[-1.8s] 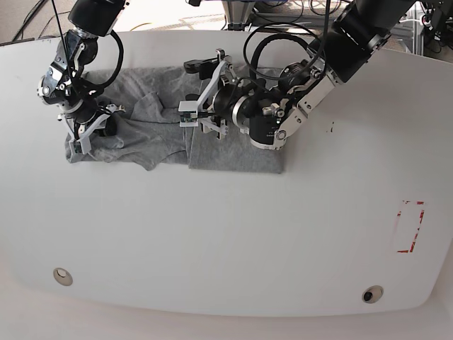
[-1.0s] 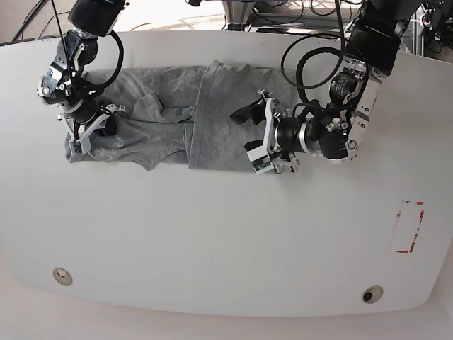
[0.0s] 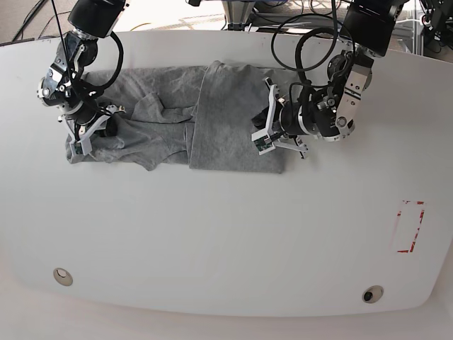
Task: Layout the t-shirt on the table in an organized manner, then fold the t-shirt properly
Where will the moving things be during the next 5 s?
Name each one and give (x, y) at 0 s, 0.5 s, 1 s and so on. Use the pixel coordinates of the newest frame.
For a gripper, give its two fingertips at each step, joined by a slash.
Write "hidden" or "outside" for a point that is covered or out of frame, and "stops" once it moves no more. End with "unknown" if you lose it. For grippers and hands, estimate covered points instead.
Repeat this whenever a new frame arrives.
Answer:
grey t-shirt: (181, 117) (181, 117) (180, 117) (179, 117) (179, 117) (180, 117) (180, 117) (183, 117) (194, 120) (206, 123) (218, 126)
robot's left gripper: (254, 126)/(254, 125) (269, 122)/(269, 121) (267, 123)/(267, 123) (267, 123)/(266, 123) (268, 123)/(267, 122) (269, 122)/(269, 121) (269, 122)/(269, 121) (269, 122)/(269, 121) (270, 122)/(269, 121) (270, 121)/(269, 121) (265, 119)/(265, 119)
robot's right gripper: (113, 133)/(109, 134) (113, 134)/(109, 134) (116, 133)/(101, 134) (94, 157)/(58, 157) (68, 140)/(39, 131) (74, 133)/(56, 120) (94, 137)/(74, 127) (114, 131)/(95, 125) (102, 125)/(99, 124) (124, 146)/(121, 146) (186, 154)/(183, 155)

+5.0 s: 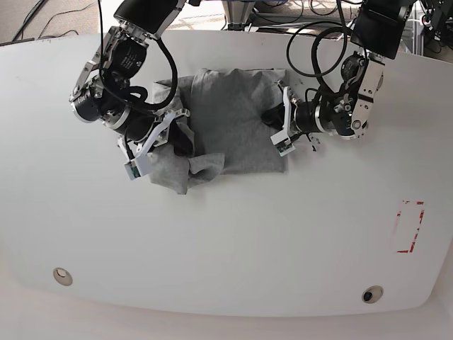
grey t-shirt: (218, 126) (224, 124) (230, 123) (236, 122) (243, 121) (255, 122) (269, 125) stops
robot's left gripper: (265, 119)/(265, 119) (264, 119)/(264, 119) (264, 119)/(264, 119) (264, 119)/(264, 118) (263, 120)/(263, 119) (302, 140)/(300, 138) (310, 152)/(297, 140) (357, 196)/(341, 184) (406, 210)/(388, 201) (410, 184)/(393, 174) (434, 172)/(417, 165)
robot's right gripper: (186, 154)/(183, 155) (213, 145)/(210, 147) (232, 140)/(229, 142) (263, 133)/(261, 135) (270, 134)/(267, 136) (275, 134)/(266, 141) (278, 131)/(261, 144) (314, 127)/(297, 143) (250, 153)/(232, 167) (249, 124)/(232, 138) (295, 132)/(279, 147)

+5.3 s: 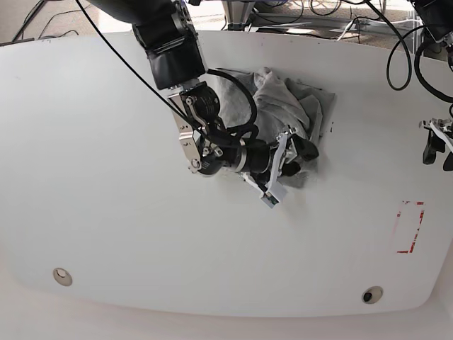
grey t-shirt: (272, 125) (272, 125) (273, 123) (273, 123) (273, 123) (275, 123) (276, 122) (276, 122) (276, 122) (277, 120) (278, 116)
robot's left gripper: (442, 173)/(425, 167) (442, 173)/(425, 167) (425, 165)/(408, 157) (424, 160)/(407, 152) (424, 160)/(407, 153) (425, 160)/(408, 153) (424, 160)/(408, 153) (424, 160)/(407, 153) (419, 159)/(403, 151) stops
robot's right gripper: (313, 154)/(297, 167) (315, 200)/(300, 212) (281, 142)/(266, 154) (294, 140)/(278, 151) (327, 138)/(312, 149) (351, 155)/(336, 167) (310, 143)/(295, 155) (307, 144)/(292, 157) (306, 175)/(291, 187) (306, 158)/(292, 170) (315, 142)/(301, 154)

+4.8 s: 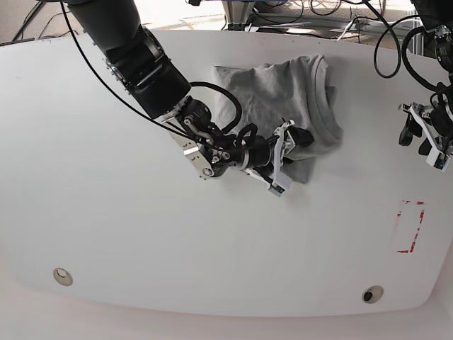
grey t-shirt: (277, 118) (278, 113) (281, 123) (281, 135) (276, 140) stops
robot's left gripper: (418, 156)/(401, 148) (418, 156)/(402, 148) (413, 154)/(396, 146) (408, 153)/(392, 145) (404, 153)/(388, 144) (402, 153)/(386, 144) (403, 153)/(387, 144) (398, 158)/(382, 148) (357, 167)/(341, 155) (308, 156)/(294, 141) (315, 135)/(302, 121)
robot's right gripper: (310, 146)/(297, 159) (309, 146)/(305, 149) (316, 153)/(315, 154) (300, 186)/(299, 187) (280, 195)/(279, 196) (285, 193)/(284, 194) (291, 188)/(290, 189) (309, 178)/(281, 202) (292, 186)/(263, 216) (269, 175)/(263, 181) (256, 168)/(253, 170)

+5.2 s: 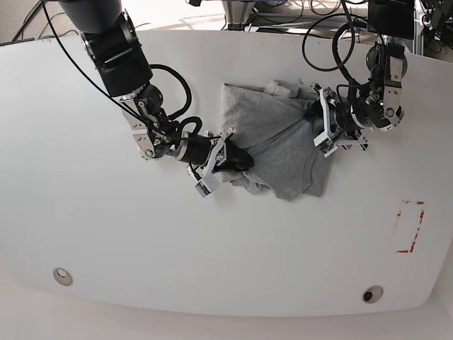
grey t-shirt: (277, 139) (291, 139) (304, 139) (309, 139) (315, 138) (294, 141) (278, 137) (276, 137) (282, 138) (292, 139) (300, 139)
robot's left gripper: (321, 136)/(309, 122) (351, 144)/(339, 130) (341, 177)/(327, 162) (364, 159)/(350, 150) (360, 127)/(348, 118) (344, 155)/(333, 146) (331, 180)/(319, 169) (309, 163)/(297, 151) (304, 129)/(293, 118) (324, 135)/(314, 123) (337, 137)/(327, 125)
robot's right gripper: (248, 168)/(245, 170) (227, 160)/(225, 162) (238, 180)/(236, 182) (281, 183)/(279, 186) (287, 163)/(284, 165) (259, 148)/(256, 150) (252, 148)/(249, 150) (235, 173)/(232, 175) (238, 169)/(235, 171) (241, 171)/(238, 173) (242, 145)/(239, 147)

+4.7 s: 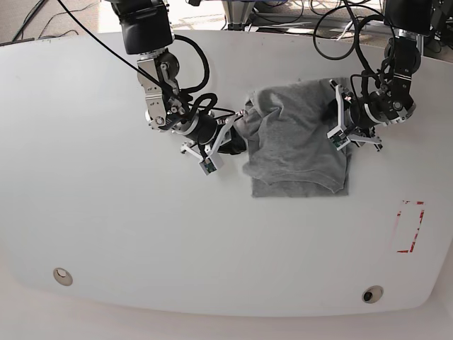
grey t-shirt: (297, 139) (303, 139) (304, 139) (305, 139) (310, 139) (355, 131) (398, 123) (421, 119) (421, 118) (422, 119) (433, 125)
robot's left gripper: (333, 136)/(323, 124) (353, 147)/(342, 136) (334, 186)/(319, 177) (289, 184)/(273, 177) (297, 156)/(282, 152) (344, 149)/(330, 145) (399, 137)/(385, 134) (418, 145)/(404, 142) (386, 130)/(371, 124) (395, 101)/(381, 97) (428, 102)/(415, 99)
robot's right gripper: (242, 155)/(239, 157) (243, 148)/(240, 149) (232, 164)/(229, 166) (218, 163)/(215, 166) (214, 155)/(211, 158) (200, 155)/(196, 157) (203, 143)/(200, 146) stops

